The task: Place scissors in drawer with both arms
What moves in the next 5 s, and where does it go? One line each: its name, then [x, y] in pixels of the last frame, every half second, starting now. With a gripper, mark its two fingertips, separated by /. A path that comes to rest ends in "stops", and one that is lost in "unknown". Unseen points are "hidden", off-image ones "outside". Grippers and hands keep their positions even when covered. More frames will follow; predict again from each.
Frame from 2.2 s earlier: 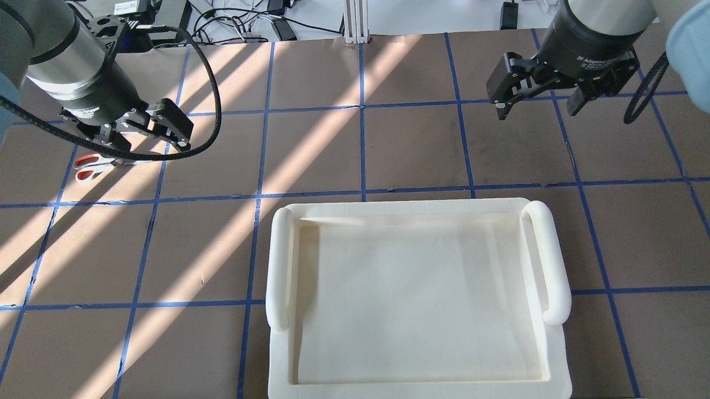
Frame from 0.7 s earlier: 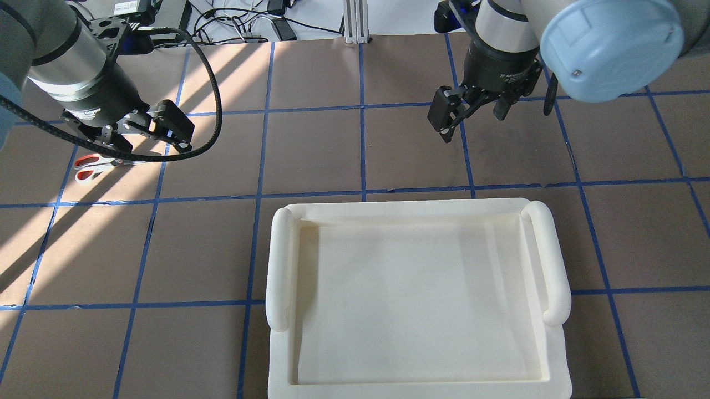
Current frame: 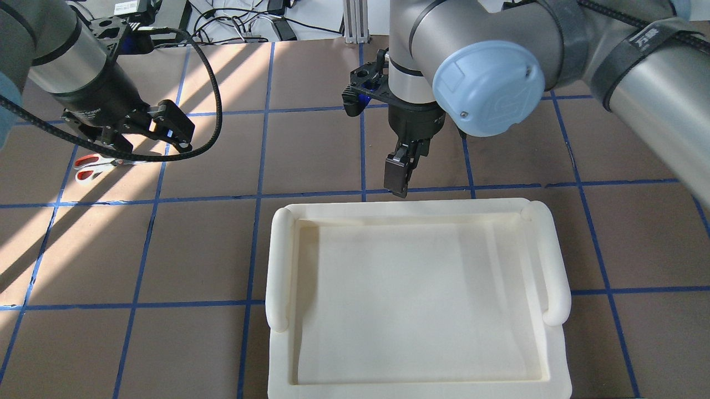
wooden drawer with white handle: hidden hidden hidden hidden hidden hidden [395, 233] [395, 224] [394, 207] [393, 191] [395, 183]
robot's right gripper: [402, 194]/[423, 156] [396, 202]/[401, 165] [397, 211]/[391, 176] [395, 215]/[387, 181] [397, 224]/[389, 191] [397, 226]/[389, 196] [393, 217]/[388, 195] [392, 201]/[387, 181] [391, 176]/[386, 157] [390, 161]/[385, 142] [392, 150]/[387, 129]

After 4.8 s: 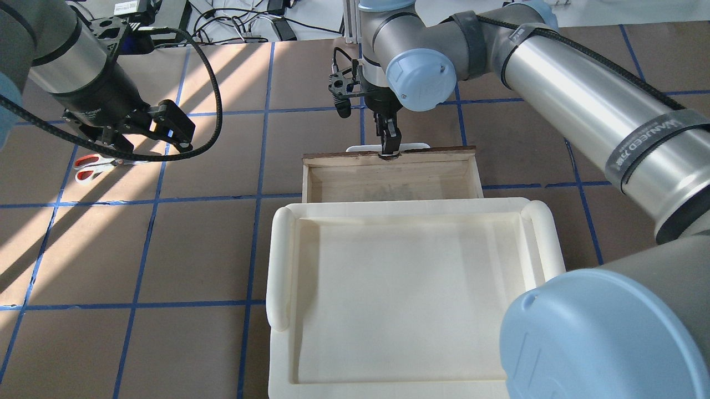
robot's left gripper: [134, 153]/[188, 153] [133, 153]/[187, 153] [132, 153]/[186, 153] [132, 153]/[186, 153] [133, 153]/[187, 153] [135, 152]/[188, 153] [132, 141]/[177, 154] [113, 134]/[145, 156] [100, 141]/[123, 165] [94, 142]/[111, 168] [94, 138]/[108, 166]
robot's right gripper: [389, 155]/[384, 136] [394, 149]/[389, 126] [393, 149]/[387, 126] [389, 150]/[383, 126] [384, 154]/[377, 126] [386, 144]/[380, 110] [409, 123]/[416, 83] [448, 141]/[477, 102] [465, 162]/[522, 139] [490, 172]/[559, 154] [499, 166]/[573, 154]

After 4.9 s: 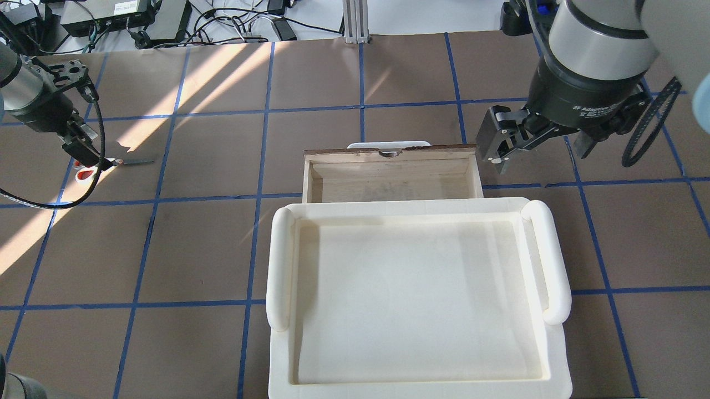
orange-handled scissors: [108, 165] [108, 165] [108, 165] [108, 165] [108, 165] [108, 165] [108, 165] [108, 165] [108, 165] [109, 162] [115, 152]
robot's left gripper: [95, 138]/[109, 166] [94, 137]/[103, 167] [91, 137]/[97, 169] [90, 135]/[90, 168] [93, 140]/[89, 173] [99, 149]/[94, 180] [107, 149]/[102, 179] [110, 146]/[105, 177] [112, 148]/[108, 178] [115, 156]/[112, 174] [115, 156]/[113, 169]
robot's right gripper: [500, 167]/[574, 154] [472, 153]/[541, 148] [478, 122]/[546, 123] [474, 108]/[538, 109] [478, 101]/[541, 100] [500, 98]/[564, 97] [496, 100]/[558, 100] [488, 102]/[551, 106] [487, 104]/[550, 107] stops

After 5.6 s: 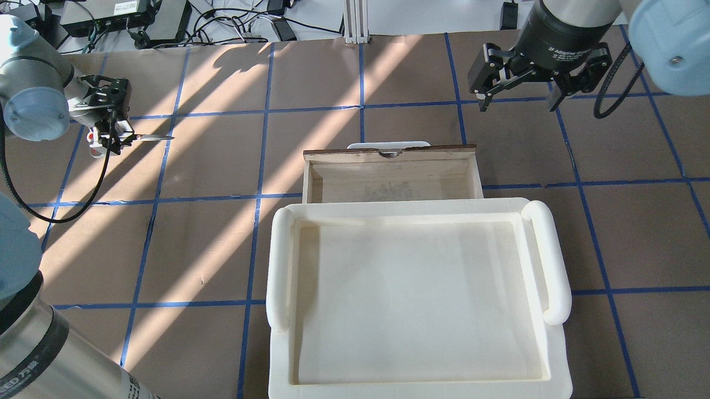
orange-handled scissors: [122, 140] [177, 123] [237, 118] [308, 139] [346, 171] [354, 188] [358, 197] stops
robot's left gripper: [135, 133]/[132, 146] [180, 111]/[177, 126] [245, 108]/[243, 124] [317, 132]/[317, 149] [357, 166]/[357, 183] [360, 187]/[360, 203] [364, 190]/[364, 207] [369, 172]/[372, 208] [350, 138]/[372, 171] [269, 117]/[315, 133] [198, 124]/[252, 123]

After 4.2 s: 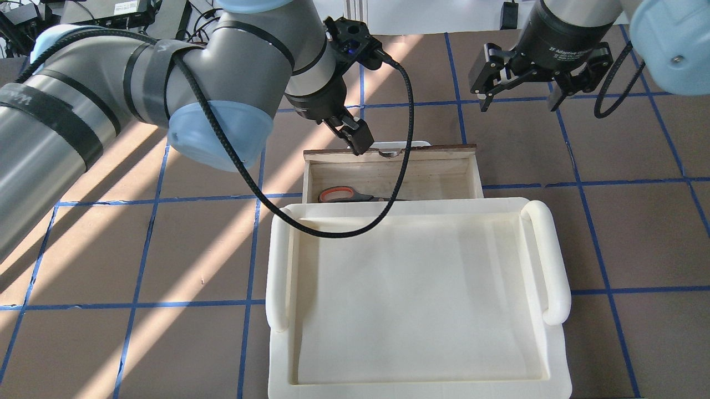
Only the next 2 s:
robot's left gripper: [325, 124]/[358, 151] [235, 121]/[284, 129] [171, 125]/[225, 121] [138, 132]/[194, 128] [136, 135]/[193, 131]
robot's right gripper: [485, 107]/[547, 107] [484, 105]/[546, 105] [484, 99]/[546, 99] [485, 96]/[547, 96] [490, 94]/[552, 94]

